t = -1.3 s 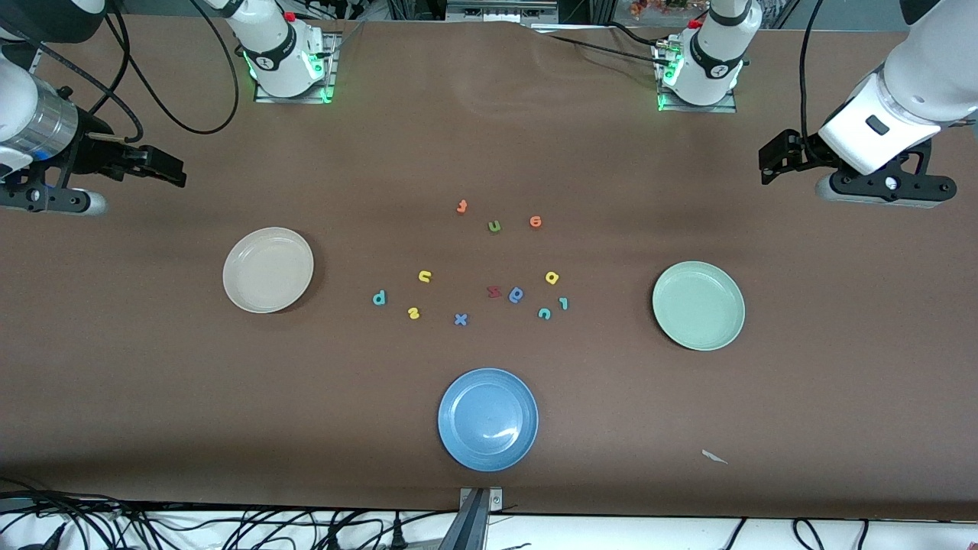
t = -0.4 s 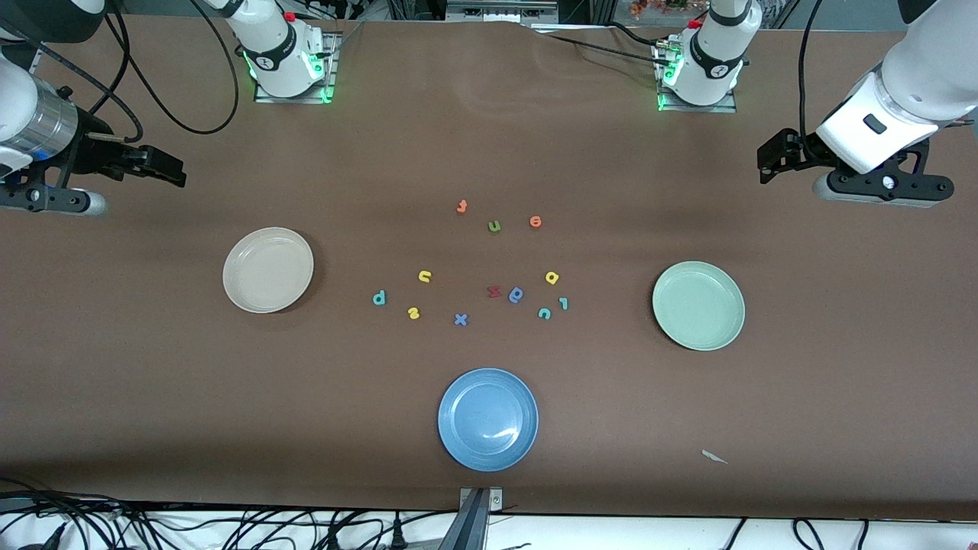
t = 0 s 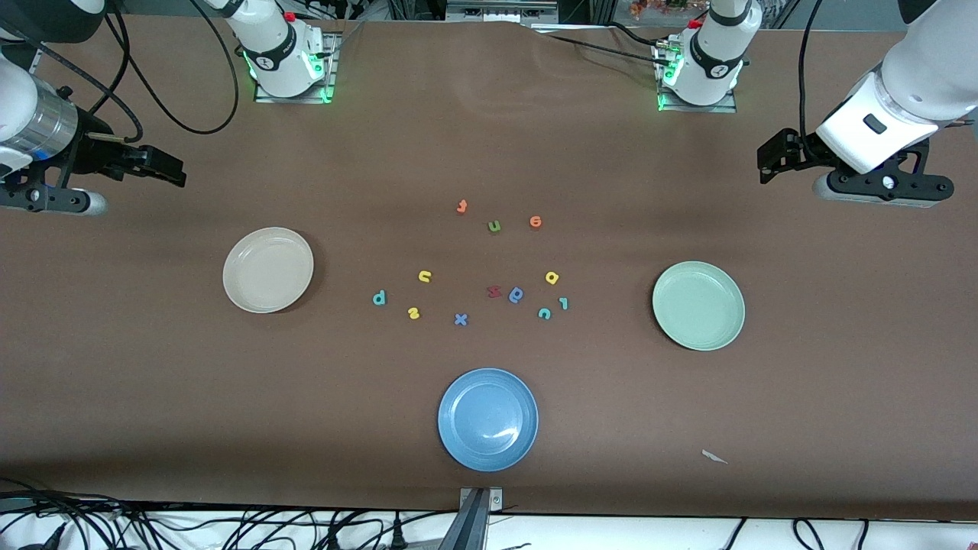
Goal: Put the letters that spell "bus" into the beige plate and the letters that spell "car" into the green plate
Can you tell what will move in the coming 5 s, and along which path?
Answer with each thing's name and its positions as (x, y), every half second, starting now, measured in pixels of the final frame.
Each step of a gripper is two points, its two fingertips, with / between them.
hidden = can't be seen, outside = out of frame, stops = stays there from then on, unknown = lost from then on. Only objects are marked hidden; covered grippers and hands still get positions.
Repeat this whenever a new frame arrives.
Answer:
robot's right gripper: (126, 176)/(182, 182) (125, 176)/(181, 182) (125, 176)/(181, 182) (125, 176)/(181, 182) (125, 176)/(181, 182) (125, 176)/(181, 182) (125, 176)/(181, 182) (125, 176)/(181, 182) (125, 176)/(181, 182) (132, 181)/(187, 187) (183, 213)/(234, 216)

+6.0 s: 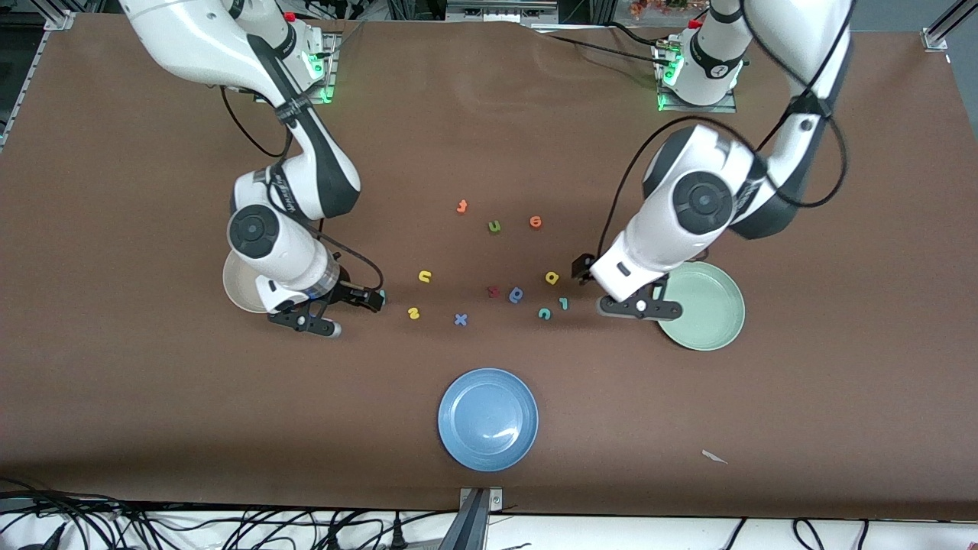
teal letter r: (564, 304) hidden hidden hidden hidden hidden hidden hidden hidden (678, 315) (678, 315)
robot's left gripper: (584, 278)/(630, 283) (551, 296)/(589, 297) (553, 302)/(579, 302) (551, 299)/(570, 300) (558, 301)/(565, 301) (616, 307)/(624, 308) (674, 309)/(688, 310) (629, 302)/(670, 310) (551, 291)/(591, 308) (543, 307)/(569, 315) (529, 304)/(554, 313)
robot's right gripper: (333, 298)/(372, 308) (355, 293)/(391, 303) (354, 293)/(388, 303) (357, 293)/(388, 302) (364, 295)/(388, 302) (367, 297)/(387, 303) (372, 299)/(383, 303) (369, 299)/(380, 303) (312, 300)/(324, 302) (268, 281)/(281, 281) (256, 270)/(283, 270)

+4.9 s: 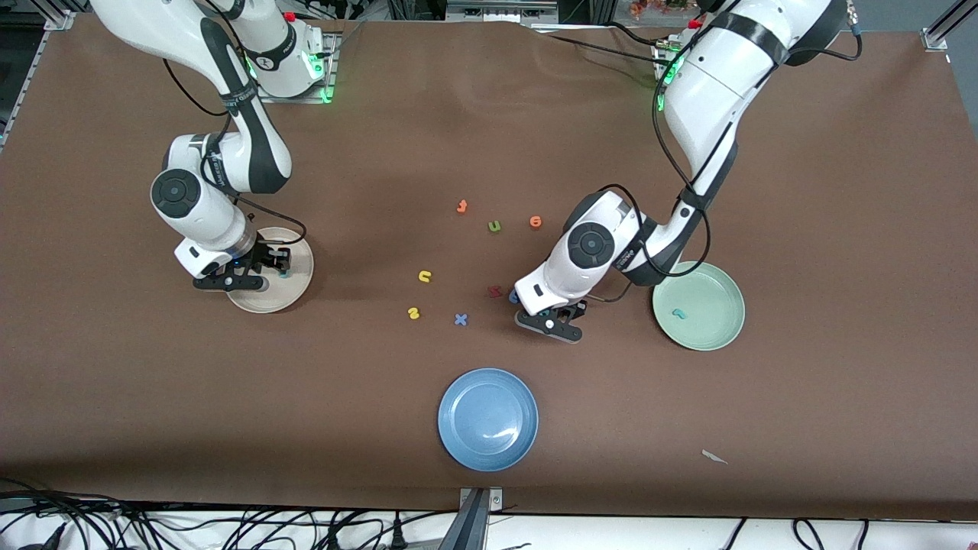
robot's left gripper: (528, 304)/(553, 313) (534, 307)/(557, 315) (543, 317)/(554, 321) (597, 317)/(610, 320) (667, 306)/(680, 308) (663, 296)/(689, 303) (613, 279)/(655, 289) (542, 264)/(580, 280) (533, 265)/(568, 284) (536, 270)/(567, 288) (541, 271)/(562, 283)
robot's right gripper: (261, 271)/(282, 271) (250, 263)/(292, 265) (321, 267)/(360, 281) (368, 281)/(403, 300) (393, 280)/(426, 300) (404, 277)/(436, 295) (405, 277)/(436, 294) (410, 273)/(438, 289) (414, 275)/(435, 287) stops

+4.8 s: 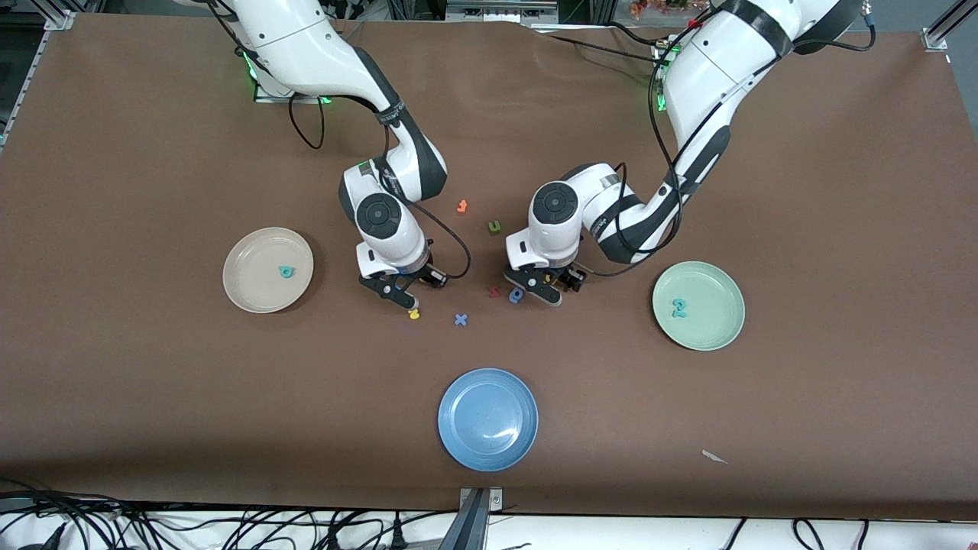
robot's left gripper: (538, 269)/(566, 285) (545, 275)/(556, 281) (595, 298)/(606, 304) (677, 304)/(689, 310) (683, 282)/(709, 295) (684, 270)/(731, 286) (741, 230)/(799, 243) (774, 194)/(836, 201) (775, 187)/(835, 194) stops
robot's right gripper: (419, 275)/(435, 284) (421, 276)/(433, 282) (421, 276)/(431, 281) (361, 279)/(373, 282) (292, 277)/(305, 278) (259, 259)/(277, 260) (256, 263)/(297, 262) (317, 287)/(359, 282) (373, 304)/(413, 297) (387, 310)/(424, 302) (393, 315)/(426, 308)

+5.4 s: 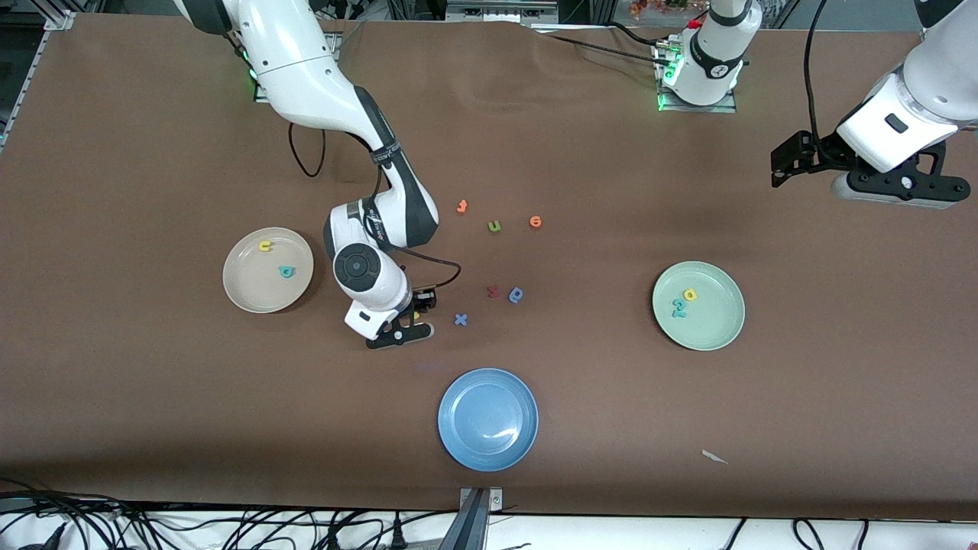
yellow letter s: (416, 315) (416, 315) (416, 315) (373, 307) (320, 297) (293, 279) (277, 261) stops
robot's right gripper: (399, 314)/(424, 309) (404, 314)/(422, 310) (408, 313)/(418, 311) (396, 307)/(405, 305) (315, 296)/(325, 294) (264, 265)/(274, 264) (239, 256)/(273, 253) (226, 255)/(267, 252) (205, 245)/(249, 244) (162, 191)/(212, 189) (144, 179)/(198, 178)

